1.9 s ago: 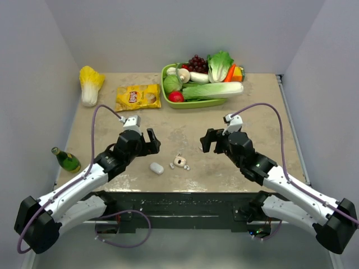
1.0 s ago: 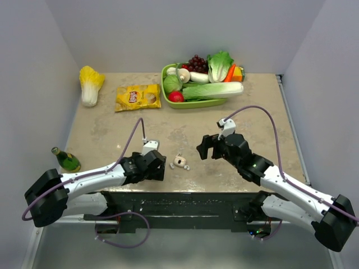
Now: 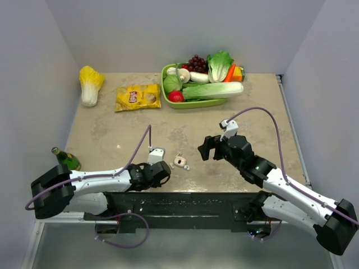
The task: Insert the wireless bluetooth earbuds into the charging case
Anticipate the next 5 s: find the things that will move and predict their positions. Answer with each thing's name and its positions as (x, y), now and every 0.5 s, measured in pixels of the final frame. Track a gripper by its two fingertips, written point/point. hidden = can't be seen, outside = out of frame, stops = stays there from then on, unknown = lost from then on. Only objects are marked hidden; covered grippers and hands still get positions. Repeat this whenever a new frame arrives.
robot's left gripper: (156, 179)/(156, 179) (157, 175)/(157, 175) (159, 173)/(159, 173) (146, 171)/(165, 173) (142, 169)/(161, 169) (145, 168)/(164, 169) (147, 168)/(165, 170) (149, 167)/(166, 169) stops

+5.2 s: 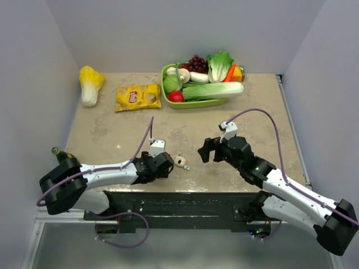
white charging case: hidden (166, 147) (175, 153) (182, 151) (182, 151) (182, 151) (181, 151) stops
robot's left gripper: (150, 167)/(164, 169) (157, 145)/(172, 150) (171, 147)/(181, 161) (179, 143)/(187, 158) (180, 145)/(188, 159) (179, 145)/(188, 160) (176, 144)/(186, 159) (174, 145)/(184, 159) stops
robot's right gripper: (199, 150)/(216, 145) (196, 137)/(214, 132) (193, 140)/(210, 133) (188, 145)/(203, 137) (183, 149)/(198, 141) (182, 150)/(196, 142) (184, 147)/(198, 140) (187, 144)/(201, 138) (181, 145)/(194, 138) stops

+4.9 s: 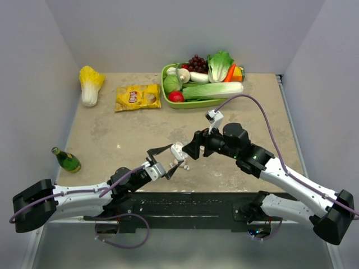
white charging case: (178, 152) (178, 152) (177, 152) (180, 151) (187, 148) (193, 141) (192, 144) (187, 144) hidden hidden hidden
robot's left gripper: (173, 145)/(183, 160) (172, 145)/(183, 160) (172, 145)/(182, 160) (173, 146)/(183, 161) (177, 145)/(186, 159) (172, 146)/(184, 160) (172, 134)/(182, 149) (180, 141)/(186, 158) (186, 139)/(190, 156) (189, 142)/(192, 156) (191, 149)/(192, 154)
robot's right gripper: (182, 148)/(194, 141) (180, 146)/(188, 141) (177, 147)/(184, 143) (181, 147)/(181, 147) (188, 143)/(188, 143) (196, 133)/(196, 133) (195, 136)/(195, 136) (198, 136)/(198, 136) (193, 139)/(193, 139) (191, 141)/(191, 140) (190, 141)/(191, 141)

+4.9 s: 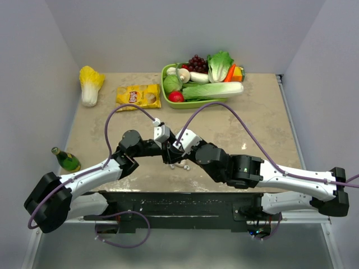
robot's left gripper: (191, 147)/(192, 155) (192, 149)/(192, 155) (193, 149)/(193, 155) (193, 146)/(194, 159) (194, 147)/(194, 161) (194, 144)/(195, 158) (193, 146)/(194, 156) (193, 149)/(193, 155) (189, 148)/(189, 154) (177, 157)/(179, 161) (169, 152)/(171, 158)
robot's right gripper: (190, 141)/(190, 141) (191, 141)/(191, 141) (191, 141)/(191, 141) (187, 141)/(188, 141) (188, 141)/(188, 141) (188, 141)/(188, 141) (188, 141)/(188, 141) (189, 140)/(189, 140) (187, 137)/(204, 125) (202, 140)/(219, 136) (191, 161)/(201, 157)

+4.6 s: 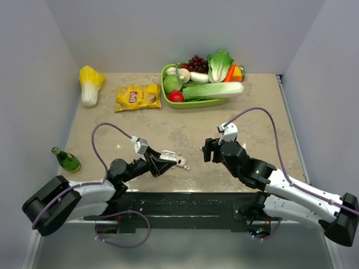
white charging case: (168, 156) (162, 154) (156, 151) stops
robot's left gripper: (174, 158)/(176, 162) (162, 148)/(165, 154) (162, 146)/(165, 152) (162, 147)/(165, 152) (163, 147)/(166, 152) stops
robot's right gripper: (202, 148)/(217, 144) (189, 163)/(197, 159) (187, 167)/(194, 164) (186, 167)/(193, 163) (185, 166)/(191, 163) (186, 166)/(188, 164) (188, 166)/(194, 163) (189, 165)/(196, 162) (186, 166)/(192, 163) (185, 168)/(191, 165) (184, 170)/(188, 168)

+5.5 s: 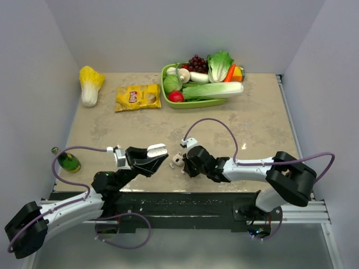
robot's right gripper: (185, 169)/(185, 169) (188, 166)/(189, 165) (188, 177)/(188, 177) (184, 174)/(184, 174) (181, 170)/(181, 170) (177, 172)/(184, 167) (190, 161)/(194, 159) (186, 163)/(193, 160) stops

